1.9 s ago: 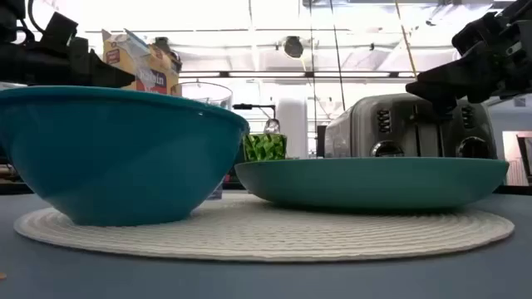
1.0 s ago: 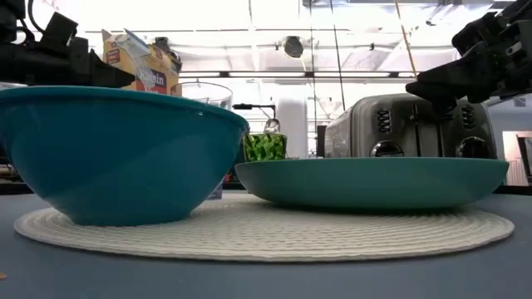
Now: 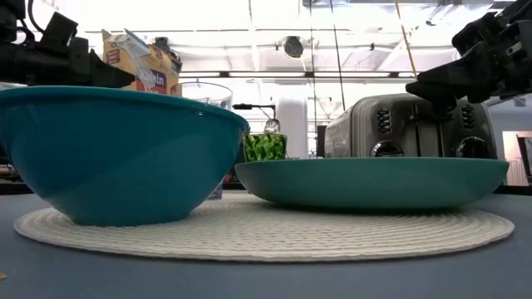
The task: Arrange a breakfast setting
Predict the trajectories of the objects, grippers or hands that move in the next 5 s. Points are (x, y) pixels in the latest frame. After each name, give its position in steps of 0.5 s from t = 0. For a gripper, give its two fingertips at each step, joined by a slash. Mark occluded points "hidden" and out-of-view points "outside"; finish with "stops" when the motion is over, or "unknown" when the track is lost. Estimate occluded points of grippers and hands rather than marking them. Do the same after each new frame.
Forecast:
robot's left gripper: (133, 82)/(136, 79) (133, 82)/(136, 77) (127, 95)/(136, 84) (143, 80)/(144, 59) (148, 23)/outside outside outside (144, 24)/(160, 20) (138, 40)/(154, 38) (136, 61)/(151, 62) (135, 70)/(147, 72)

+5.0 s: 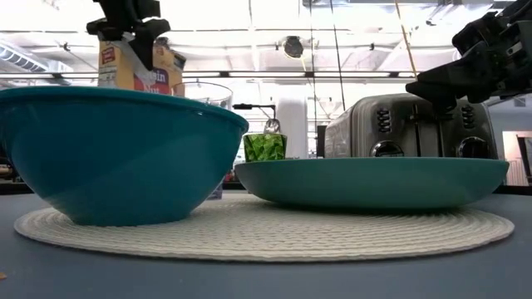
yellow Raisin Nut Bran cereal box: (139, 118) (144, 112) (150, 106) (170, 61) (185, 46) (198, 40) (214, 31) (243, 12) (269, 0) (288, 0) (302, 0)
robot's left gripper: (135, 70)/(147, 72) (139, 72)/(141, 72) (150, 57)/(150, 57) (161, 24)/(161, 24) (183, 2)/(183, 2) outside outside outside outside outside outside
robot's right gripper: (414, 87)/(405, 95) (414, 87)/(405, 95) (414, 87)/(405, 95) (415, 25)/(405, 40) outside/(410, 22) outside/(417, 3) outside/(417, 3) (420, 0)/(404, 26) (397, 11)/(386, 35) (393, 8)/(382, 32) (396, 1)/(379, 37)

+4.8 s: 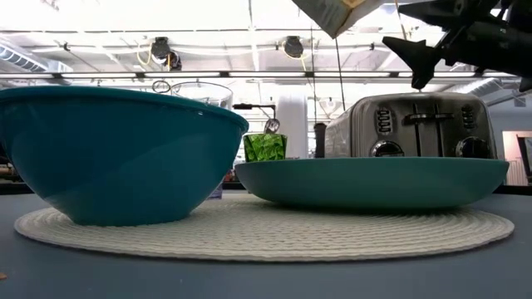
yellow Raisin Nut Bran cereal box: (296, 0) (311, 0) (326, 0) (339, 0) (340, 0) (341, 0) (339, 0) (337, 0) (326, 0) (332, 0) (342, 0)
robot's left gripper: outside outside outside outside outside outside outside outside outside outside (151, 31)/(149, 14)
robot's right gripper: (394, 5)/(380, 34) outside/(379, 37) outside/(381, 29) outside/(381, 29) outside/(385, 19) outside/(388, 14) outside/(388, 14) outside/(388, 14) outside/(377, 3) outside outside/(395, 22)

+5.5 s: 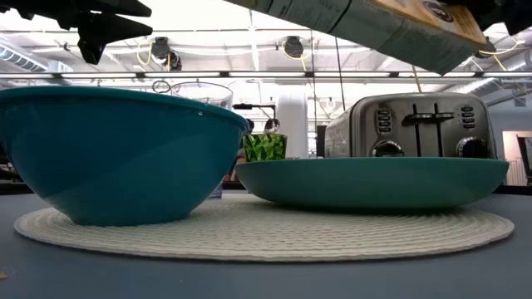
yellow Raisin Nut Bran cereal box: (349, 0) (346, 0) (324, 21) (320, 7) (317, 23) (312, 31) (310, 21) (308, 27) (303, 30) (294, 22) (291, 26)
robot's right gripper: outside/(399, 11) outside/(400, 6) (417, 13)/(395, 34) (414, 8)/(392, 28) outside/(390, 15) (401, 19)/(381, 37) (404, 15)/(384, 33) (395, 2)/(375, 20) (389, 7)/(369, 23) (387, 9)/(368, 25) (385, 12)/(366, 28)

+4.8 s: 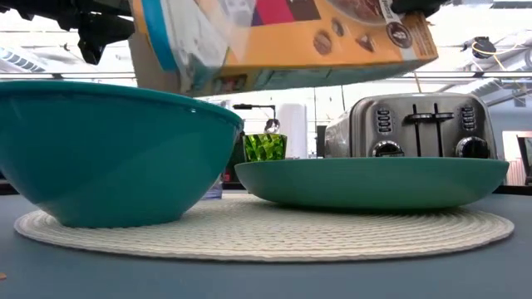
yellow Raisin Nut Bran cereal box: (288, 17) (295, 40) (294, 28) (291, 20) (283, 5) (279, 1) (275, 3) (277, 3) (288, 2) (299, 0) (294, 2)
robot's left gripper: (151, 31)/(149, 15) (151, 31)/(149, 15) (150, 30)/(148, 12) (114, 22)/outside (76, 45)/(62, 10) outside (157, 5)/outside (191, 6)/outside (173, 37)/(173, 7) (153, 26)/outside (136, 23)/outside
robot's right gripper: (380, 5)/(362, 21) (385, 12)/(366, 29) (384, 7)/(365, 24) (385, 5)/(366, 23) outside/(359, 15) outside/(356, 11) outside/(351, 8) outside/(351, 4) outside outside outside

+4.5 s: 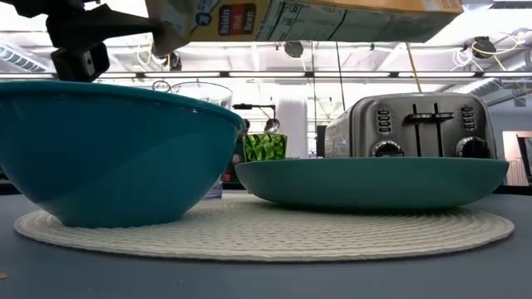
yellow Raisin Nut Bran cereal box: (299, 0) (294, 2) (288, 3) (279, 4) (270, 5) (268, 8) (269, 7) (269, 11) (272, 9) stops
robot's left gripper: (153, 26)/outside (136, 23)/outside (136, 33)/outside outside outside stops

